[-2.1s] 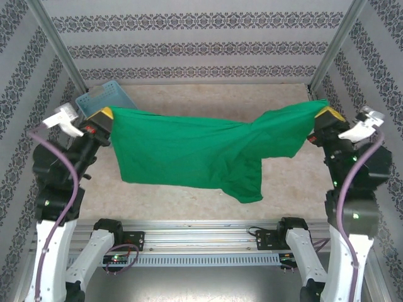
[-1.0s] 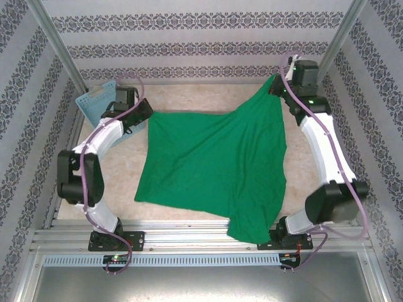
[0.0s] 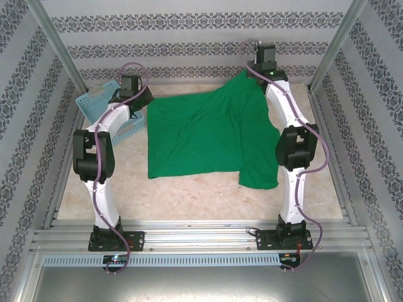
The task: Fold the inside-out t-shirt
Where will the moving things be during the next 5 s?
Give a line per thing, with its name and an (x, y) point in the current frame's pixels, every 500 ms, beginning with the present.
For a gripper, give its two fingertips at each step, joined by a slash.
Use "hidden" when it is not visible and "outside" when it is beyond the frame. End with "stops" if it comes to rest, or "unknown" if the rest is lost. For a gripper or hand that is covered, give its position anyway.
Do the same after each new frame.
green t-shirt: (216, 132) (217, 137) (217, 141) (217, 142) (218, 143) stops
robot's left gripper: (147, 96)/(147, 96) (148, 105)/(148, 105) (145, 109)/(145, 109) (145, 115)/(145, 115) (140, 121)/(146, 117) (164, 109)/(170, 105) (157, 122)/(163, 118) (152, 119)/(164, 113) (145, 155)/(159, 150) (148, 177)/(158, 174) (150, 174)/(158, 172)
robot's right gripper: (258, 65)/(259, 65) (268, 84)/(268, 84) (273, 98)/(274, 99) (278, 116)/(278, 117) (272, 127)/(280, 134) (255, 97)/(263, 104) (260, 107)/(266, 113) (263, 105)/(272, 113) (263, 140)/(275, 147) (267, 171)/(279, 179) (263, 179)/(274, 186)

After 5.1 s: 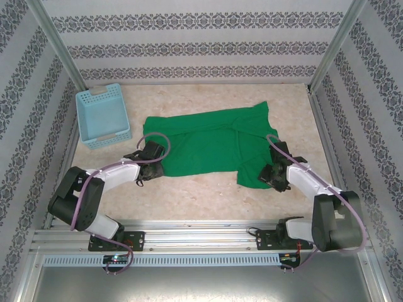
green t-shirt: (215, 145) (218, 147) (222, 148) (223, 143) (222, 143) (221, 142) (221, 142) (223, 141) (225, 140) stops
robot's left gripper: (151, 173)/(158, 171) (155, 171)/(155, 171) (154, 172)/(154, 172) (158, 146)/(158, 146) (152, 138)/(160, 137) (149, 153)/(160, 152) (159, 161)/(164, 160) (157, 163)/(157, 163) (159, 165)/(166, 164) (163, 166)/(165, 166) (157, 160)/(157, 160)
robot's right gripper: (263, 179)/(273, 185) (275, 177)/(275, 178) (287, 161)/(287, 162) (282, 131)/(282, 131) (268, 118)/(276, 122) (259, 133)/(269, 138) (256, 141)/(265, 146) (263, 142)/(272, 148) (265, 140)/(274, 147) stops

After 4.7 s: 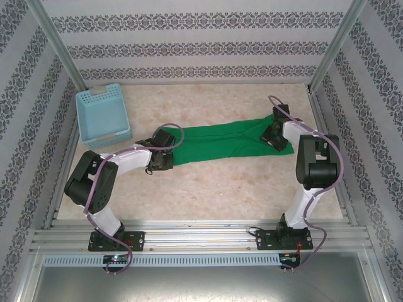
green t-shirt: (226, 140) (227, 142) (227, 144) (226, 144) (224, 144) (220, 145) (234, 150) (230, 147) (219, 151) (209, 154) (200, 157)
robot's left gripper: (165, 165)/(165, 165) (150, 159)/(151, 159) (143, 166)/(151, 165) (162, 140)/(174, 138) (155, 147)/(166, 145) (154, 149)/(165, 146) (156, 157)/(166, 155) (162, 157)/(171, 155) (167, 162)/(173, 160) (169, 161)/(171, 160) (172, 160)/(173, 159)
robot's right gripper: (265, 140)/(274, 147) (267, 140)/(276, 146) (267, 137)/(279, 146) (269, 122)/(287, 133) (268, 130)/(285, 137) (263, 134)/(271, 137) (282, 131)/(282, 131) (264, 121)/(264, 121) (213, 132)/(214, 132) (194, 141)/(194, 141) (183, 143)/(183, 144)

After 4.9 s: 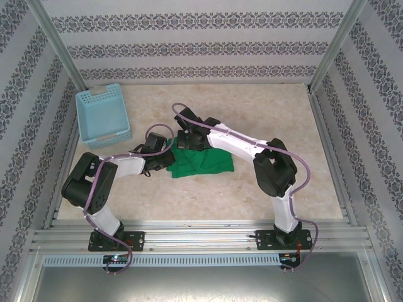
green t-shirt: (200, 157) (200, 157) (200, 157) (201, 158) (203, 160) (205, 162) (207, 164) (208, 165) (208, 165) (206, 166) (204, 165)
robot's left gripper: (171, 160)/(173, 159) (166, 166)/(169, 165) (171, 153)/(179, 152) (178, 170)/(186, 169) (159, 165)/(165, 163) (175, 168)/(183, 166) (186, 145)/(196, 144) (172, 148)/(185, 146) (183, 149)/(194, 146) (187, 147)/(192, 146) (184, 151)/(184, 150)
robot's right gripper: (184, 144)/(184, 144) (170, 140)/(182, 142) (203, 122)/(214, 123) (213, 136)/(222, 138) (230, 159)/(240, 162) (218, 153)/(230, 154) (216, 177)/(229, 179) (221, 148)/(236, 150) (217, 145)/(230, 148) (217, 145)/(224, 146) (215, 148)/(216, 148)

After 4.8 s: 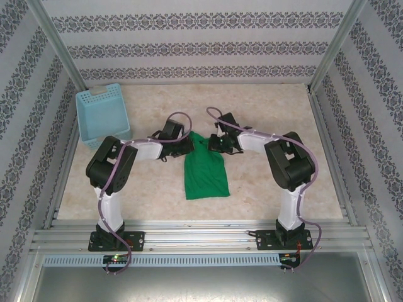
green t-shirt: (205, 167) (201, 162) (198, 152) (196, 137) (196, 144) (196, 151) (194, 146) (191, 140) stops
robot's left gripper: (190, 148)/(191, 147) (182, 145)/(182, 145) (180, 111)/(180, 110) (183, 145)/(184, 145) (181, 169)/(181, 169) (179, 153)/(179, 153) (175, 146)/(176, 146) (172, 143)/(173, 143) (163, 134)/(172, 132) (170, 129)/(175, 128) (164, 121)/(174, 118)
robot's right gripper: (211, 147)/(212, 147) (212, 141)/(213, 141) (210, 110)/(210, 110) (208, 131)/(209, 131) (211, 160)/(212, 160) (211, 145)/(211, 146) (208, 138)/(208, 138) (201, 133)/(204, 134) (204, 124)/(215, 125) (202, 116)/(208, 117) (206, 112)/(215, 111)

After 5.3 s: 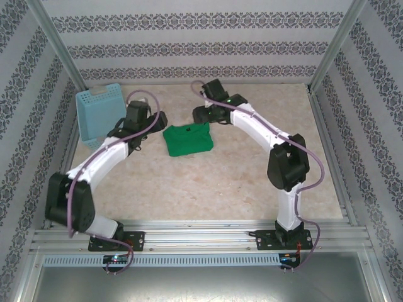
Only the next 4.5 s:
green t-shirt: (189, 138) (189, 137) (247, 126) (263, 127) (279, 129) (283, 129) (284, 125) (288, 112) (289, 109) (289, 109)
robot's left gripper: (147, 122)/(162, 117) (122, 143)/(142, 135) (116, 145)/(137, 135) (116, 144)/(137, 135) (117, 145)/(139, 136) (117, 146)/(139, 138) (117, 147)/(139, 139) (117, 149)/(139, 141) (116, 151)/(139, 145) (108, 147)/(131, 143)
robot's right gripper: (198, 118)/(213, 115) (184, 143)/(199, 138) (237, 130)/(253, 130) (246, 126)/(264, 124) (256, 136)/(274, 135) (266, 135)/(286, 134) (272, 139)/(291, 142) (278, 120)/(295, 122) (276, 121)/(295, 123) (266, 137)/(288, 141)

